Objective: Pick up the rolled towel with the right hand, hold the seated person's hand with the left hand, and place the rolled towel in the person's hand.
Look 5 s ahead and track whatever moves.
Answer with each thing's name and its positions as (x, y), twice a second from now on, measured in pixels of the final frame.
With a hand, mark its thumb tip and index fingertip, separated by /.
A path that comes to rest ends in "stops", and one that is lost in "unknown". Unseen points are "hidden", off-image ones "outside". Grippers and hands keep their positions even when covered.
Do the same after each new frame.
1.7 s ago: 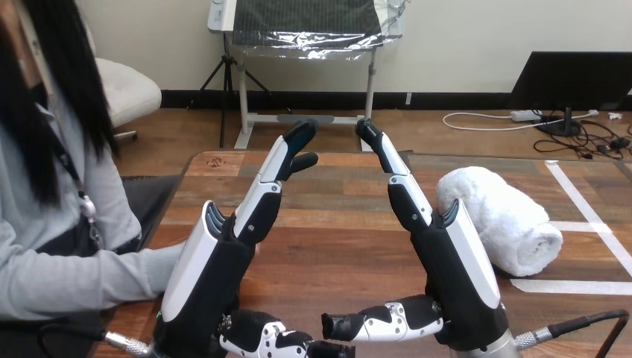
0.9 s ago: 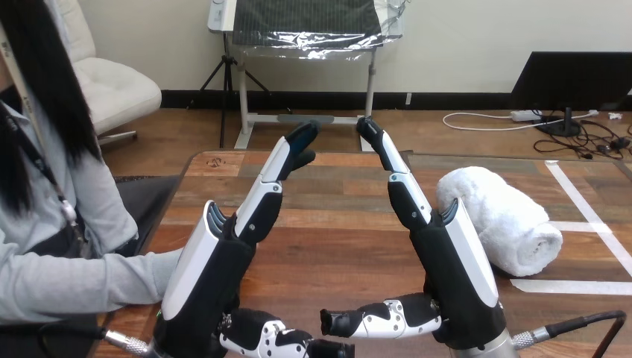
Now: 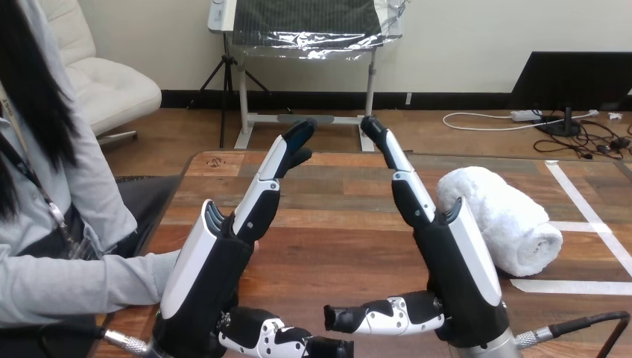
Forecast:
left robot hand: (351, 349)/(313, 123) (349, 347)/(308, 119) (348, 344)/(303, 116) (346, 342)/(299, 113) (346, 342)/(300, 115) (346, 342)/(302, 117) (346, 340)/(301, 118) (346, 338)/(300, 119) (346, 338)/(300, 118) (343, 339)/(297, 117) (341, 342)/(294, 119)
right robot hand: (327, 317)/(366, 121) (355, 275)/(404, 96) (384, 233)/(442, 71) (413, 188)/(480, 45) (443, 140)/(512, 25) (459, 113)/(530, 20) (461, 108)/(536, 28) (461, 112)/(538, 44) (458, 128)/(536, 72) (458, 152)/(526, 108) (460, 180)/(524, 146)
human hand on the left: outside outside outside outside (113, 235)/(133, 248) (143, 191)/(159, 197) (168, 177)/(181, 173) (170, 188)/(184, 183) (175, 177)/(185, 171) (179, 170)/(190, 164) outside

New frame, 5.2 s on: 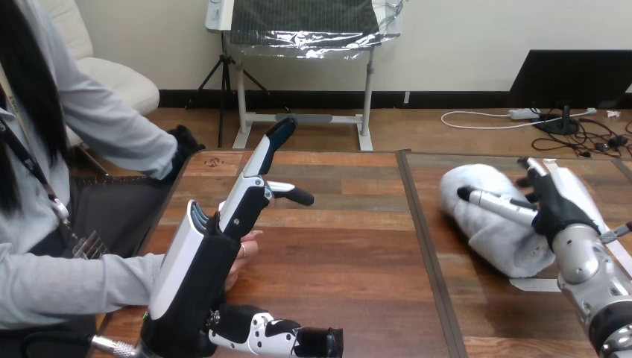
rolled white towel: (501, 220) (503, 220) (504, 221) (502, 223) (500, 226) (495, 231) (491, 235) (486, 236) (482, 235) (468, 235) (447, 233)
left robot hand: (341, 343)/(293, 121) (338, 342)/(286, 120) (335, 347)/(281, 120) (332, 349)/(278, 119) (331, 351)/(278, 119) (332, 354)/(283, 120) (334, 356)/(287, 121) (333, 356)/(285, 121) (331, 354)/(281, 120) (329, 353)/(280, 120) (333, 350)/(287, 126)
right robot hand: (459, 192)/(522, 160) (453, 214)/(512, 180) (455, 221)/(515, 187) (454, 225)/(512, 189) (455, 231)/(508, 192) (459, 239)/(503, 196) (463, 247)/(497, 199) (461, 246)/(493, 199) (458, 243)/(490, 199) (446, 244)/(476, 200) (425, 240)/(456, 196)

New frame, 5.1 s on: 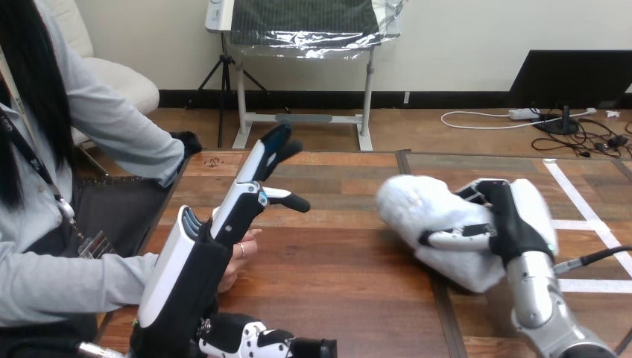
rolled white towel: (442, 232) (420, 215) (409, 207) (400, 202) (391, 197) (379, 196) (373, 194) (374, 186) (375, 178) (377, 172) (382, 168)
left robot hand: (334, 349)/(288, 128) (335, 342)/(299, 138) (330, 335)/(299, 147) (323, 328)/(296, 155) (316, 321)/(294, 163) (289, 314)/(274, 165) (260, 307)/(251, 166) (238, 300)/(231, 167) (215, 293)/(210, 169) (202, 294)/(205, 179) (197, 300)/(210, 196)
right robot hand: (421, 238)/(452, 195) (400, 222)/(433, 180) (390, 216)/(422, 174) (382, 213)/(414, 169) (375, 209)/(406, 165) (364, 210)/(397, 165) (358, 209)/(392, 163) (360, 202)/(396, 156) (362, 196)/(399, 150) (365, 190)/(403, 145) (369, 187)/(408, 141)
human hand on the right: (261, 230)/(255, 243) (257, 232)/(253, 245) (257, 235)/(253, 247) (258, 238)/(253, 249) (259, 241)/(254, 251) (259, 241)/(254, 251) (260, 241)/(255, 250) (262, 241)/(256, 250) (263, 241)/(256, 249) (264, 243)/(256, 250) (265, 246)/(256, 250)

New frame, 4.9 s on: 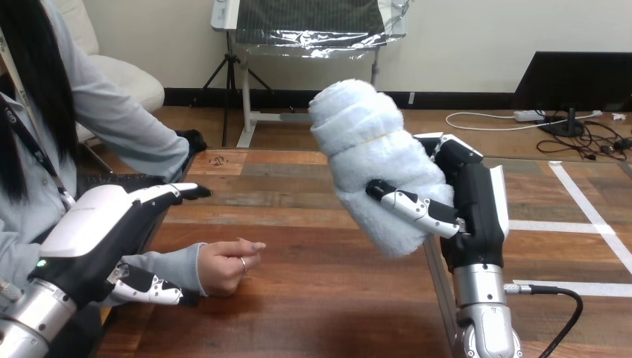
left robot hand: (196, 299)/(209, 192) (200, 304)/(213, 212) (203, 312)/(215, 227) (202, 317)/(211, 237) (195, 318)/(203, 245) (193, 316)/(199, 245) (191, 313)/(194, 240) (192, 309)/(192, 230) (198, 307)/(195, 225) (201, 306)/(195, 228) (204, 303)/(197, 234)
right robot hand: (368, 187)/(407, 141) (374, 186)/(413, 141) (378, 185)/(417, 140) (376, 188)/(416, 141) (375, 193)/(414, 145) (377, 195)/(416, 145) stops

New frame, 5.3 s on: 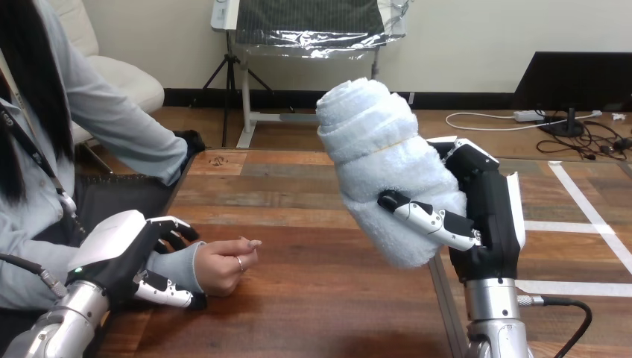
rolled white towel: (391, 173) (389, 173) (388, 174) (387, 176) (386, 185) (385, 192) (382, 203) (380, 214) (366, 225) (348, 241) (333, 253)
left robot hand: (205, 302)/(197, 237) (205, 300)/(199, 243) (207, 300)/(199, 246) (208, 300)/(200, 249) (208, 305)/(201, 252) (208, 310)/(203, 255) (209, 316)/(207, 258) (212, 318)/(213, 259) (218, 311)/(221, 253) (223, 302)/(225, 242) (224, 299)/(226, 238)
right robot hand: (380, 198)/(420, 144) (378, 199)/(418, 143) (378, 199)/(417, 144) (377, 200)/(416, 146) (375, 206)/(414, 155) (373, 212)/(411, 164) (370, 222)/(407, 174) (367, 229)/(403, 183) (353, 240)/(388, 193) (335, 254)/(367, 205) (321, 267)/(350, 215)
human hand on the right: (261, 243)/(250, 243) (263, 242)/(251, 243) (266, 244)/(254, 245) (268, 247)/(257, 248) (271, 247)/(270, 255) (273, 255)/(278, 263) (277, 266)/(285, 276) (281, 269)/(297, 289) (287, 261)/(310, 293) (286, 247)/(318, 290) (279, 237)/(320, 287)

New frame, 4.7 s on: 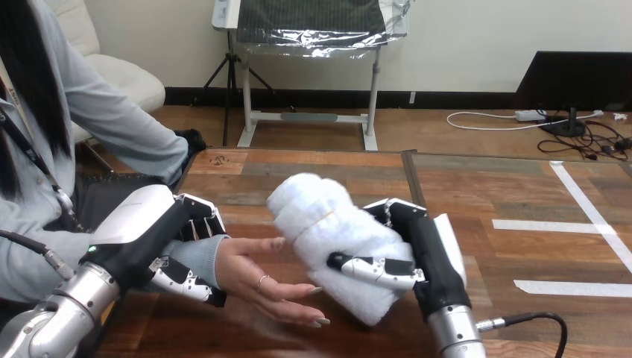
rolled white towel: (342, 247) (328, 257) (311, 263) (308, 261) (309, 258) (305, 251) (306, 243) (312, 248) stops
left robot hand: (224, 300)/(226, 238) (224, 299)/(226, 237) (224, 299)/(226, 237) (226, 298)/(225, 230) (228, 296)/(225, 223) (232, 294)/(222, 214) (237, 292)/(226, 209) (238, 295)/(231, 212) stops
right robot hand: (329, 260)/(359, 211) (316, 272)/(344, 219) (304, 280)/(327, 224) (301, 280)/(323, 221) (299, 278)/(321, 216) (296, 274)/(320, 211) (298, 267)/(322, 203) (304, 271)/(329, 208) (304, 273)/(328, 210) stops
human hand on the right: (283, 240)/(320, 289) (275, 234)/(320, 286) (272, 229)/(317, 283) (258, 219)/(310, 264) (240, 208)/(301, 241) (219, 180)/(278, 212) (237, 162)/(262, 198) (246, 165)/(274, 202) (249, 171)/(278, 202) stops

